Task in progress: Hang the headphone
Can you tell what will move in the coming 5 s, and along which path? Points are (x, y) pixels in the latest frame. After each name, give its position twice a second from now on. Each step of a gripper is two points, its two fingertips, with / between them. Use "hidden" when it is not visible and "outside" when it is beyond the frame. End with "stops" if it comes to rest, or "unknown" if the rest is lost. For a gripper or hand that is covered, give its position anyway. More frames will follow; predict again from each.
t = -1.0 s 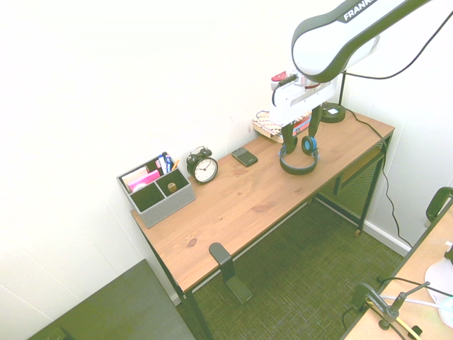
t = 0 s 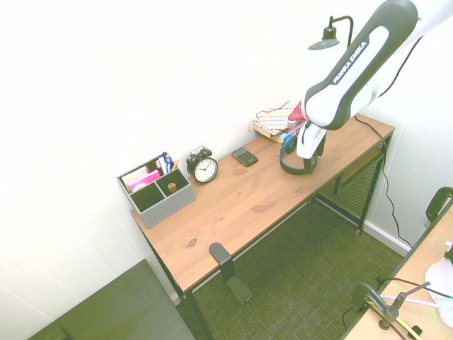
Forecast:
black and blue headphones: (299, 155) (299, 155) (299, 155) (300, 156) (304, 157) (303, 156) (302, 153) (307, 146) (299, 218) (290, 275) (278, 289)
robot gripper: (309, 174)/(319, 155) (300, 181)/(310, 163) (291, 181)/(299, 166) (293, 179)/(299, 169) (294, 177)/(297, 173) (290, 173)/(293, 169) (283, 164)/(287, 160) (280, 154)/(286, 150) (262, 229)/(268, 225) (252, 277)/(258, 273) (242, 291)/(248, 286)

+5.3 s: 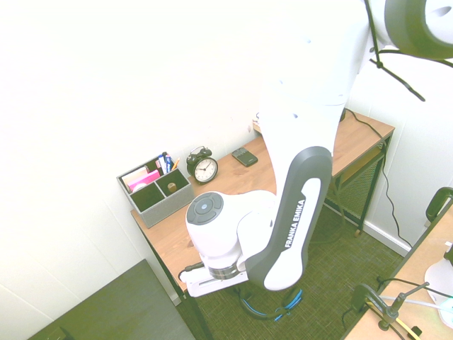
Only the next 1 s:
black and blue headphones: (270, 293) (253, 307) (237, 298)
robot gripper: (235, 295)/(241, 291) (220, 296)/(245, 283) (215, 297)/(240, 283)

